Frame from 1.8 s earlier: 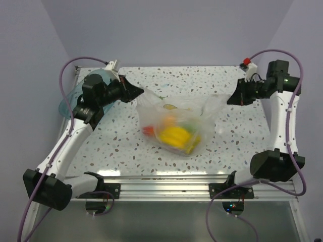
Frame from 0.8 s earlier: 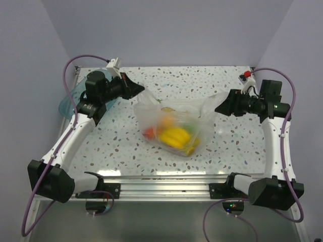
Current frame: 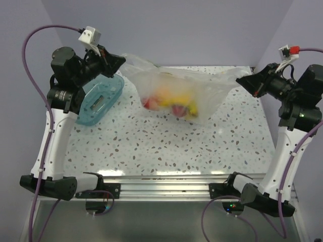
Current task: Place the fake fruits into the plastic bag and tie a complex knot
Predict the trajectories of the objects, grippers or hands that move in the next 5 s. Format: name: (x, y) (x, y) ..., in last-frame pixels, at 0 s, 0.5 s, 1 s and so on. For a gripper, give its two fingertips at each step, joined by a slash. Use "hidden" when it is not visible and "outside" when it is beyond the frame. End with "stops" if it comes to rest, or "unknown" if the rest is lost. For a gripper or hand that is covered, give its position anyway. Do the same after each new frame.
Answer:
translucent plastic bag of fake fruits: (178, 90) (184, 117) (183, 137) (183, 140) (185, 134) (186, 132) (186, 135) (185, 135) (186, 133) stops
robot's left gripper: (124, 58)/(124, 58) (131, 93)/(131, 93) (134, 123)/(134, 123) (136, 128)/(136, 128) (136, 112)/(136, 112) (152, 105)/(152, 106) (173, 104)/(173, 104) (180, 105)/(182, 107) (156, 89)/(163, 106) (172, 86)/(177, 107) (201, 89)/(199, 110)
robot's right gripper: (239, 78)/(239, 78) (236, 89)/(236, 89) (230, 124)/(230, 124) (229, 135)/(229, 135) (233, 122)/(233, 122) (224, 110)/(224, 110) (198, 116)/(198, 116) (188, 123)/(191, 116) (208, 114)/(222, 98) (221, 115)/(236, 103) (220, 122)/(228, 105)

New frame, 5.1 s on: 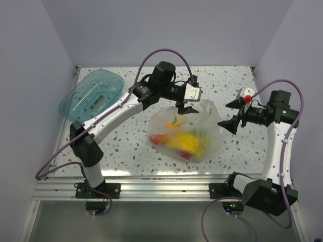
robot's left gripper: (203, 93)/(200, 112) (207, 104)/(206, 107) (207, 106)/(207, 107) (206, 108)/(206, 108) (200, 106)/(200, 106) (164, 70)/(166, 92) (166, 106)/(162, 119) (158, 104)/(158, 104) (151, 131)/(151, 131) (147, 151)/(147, 151) (169, 141)/(169, 141)
robot's right gripper: (218, 122)/(226, 105) (212, 126)/(217, 108) (198, 122)/(204, 102) (194, 121)/(197, 106) (195, 118)/(195, 118) (196, 118)/(196, 118) (196, 120)/(196, 120) (198, 118)/(198, 118) (201, 118)/(201, 118) (198, 124)/(198, 124) (197, 112)/(197, 112)

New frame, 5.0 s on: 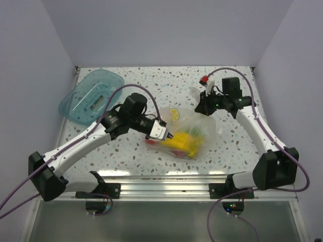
translucent plastic bag of fake fruits: (183, 131) (178, 138) (179, 136) (179, 135) (179, 134) (179, 134) (179, 134) (179, 135) stops
robot's left gripper: (172, 137)/(172, 137) (188, 122)/(188, 122) (186, 114)/(186, 114) (186, 114)/(187, 114) (175, 103)/(177, 120) (167, 107)/(163, 129) (166, 103)/(165, 125) (172, 103)/(169, 122) (171, 118)/(171, 118) (175, 122)/(175, 123) (176, 121)/(176, 121)
robot's right gripper: (195, 110)/(195, 110) (183, 121)/(183, 121) (183, 126)/(184, 124) (181, 125)/(183, 121) (181, 123)/(181, 123) (182, 124)/(182, 124) (181, 124)/(181, 124) (179, 124)/(179, 124) (178, 123)/(178, 123) (179, 125)/(179, 123) (179, 134)/(181, 119)

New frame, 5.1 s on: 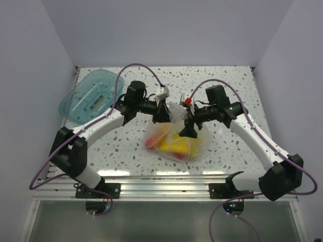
robot's left gripper: (176, 120)/(176, 120) (178, 119)/(178, 119) (177, 120)/(177, 123) (165, 100)/(166, 114) (175, 106)/(175, 111) (170, 108)/(170, 108) (168, 102)/(168, 103) (171, 126)/(171, 126) (184, 135)/(184, 135) (179, 126)/(179, 126) (179, 116)/(179, 116)
robot's right gripper: (179, 135)/(181, 119) (176, 129)/(179, 117) (177, 122)/(177, 122) (177, 124)/(177, 123) (177, 125)/(177, 125) (178, 121)/(178, 121) (179, 120)/(179, 120) (179, 122)/(179, 121) (181, 125)/(181, 125) (183, 126)/(183, 126) (188, 117)/(188, 117)

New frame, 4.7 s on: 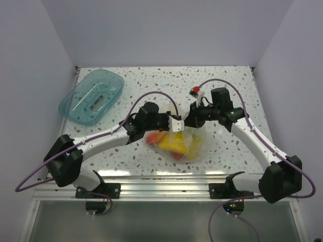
robot's left gripper: (176, 119)/(176, 119) (180, 119)/(180, 119) (183, 137)/(183, 137) (181, 137)/(181, 137) (178, 135)/(178, 135) (175, 123)/(175, 123) (175, 134)/(174, 134) (175, 146)/(175, 146) (174, 136)/(174, 137) (175, 139)/(175, 139) (173, 131)/(173, 131)
robot's right gripper: (182, 124)/(182, 124) (189, 116)/(189, 116) (187, 127)/(187, 127) (189, 127)/(192, 127) (187, 121)/(196, 118) (191, 119)/(191, 119) (192, 116)/(192, 116) (192, 115)/(192, 115) (197, 121)/(208, 110) (190, 136)/(193, 118) (183, 129)/(183, 129)

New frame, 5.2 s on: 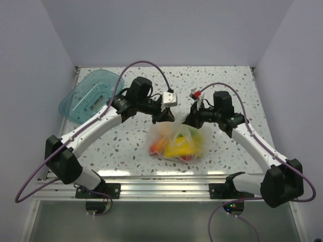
translucent plastic bag of fake fruits: (179, 139) (178, 132) (181, 135) (183, 134) (185, 133) (187, 131) (188, 130) (188, 130) (188, 131) (188, 133) (187, 134)
robot's left gripper: (175, 119)/(175, 119) (179, 109)/(179, 109) (183, 140)/(183, 140) (184, 134)/(184, 135) (190, 126)/(190, 126) (192, 128)/(192, 128) (194, 127)/(194, 127) (194, 127)/(194, 127) (194, 127)/(194, 127) (196, 129)/(196, 129) (196, 131)/(196, 131)
robot's right gripper: (182, 121)/(182, 121) (191, 115)/(191, 115) (191, 121)/(191, 121) (190, 124)/(190, 124) (185, 121)/(185, 121) (182, 122)/(183, 122) (195, 122)/(205, 114) (215, 112)/(217, 112) (194, 125)/(197, 124) (191, 130)/(198, 126) (187, 131)/(195, 127)

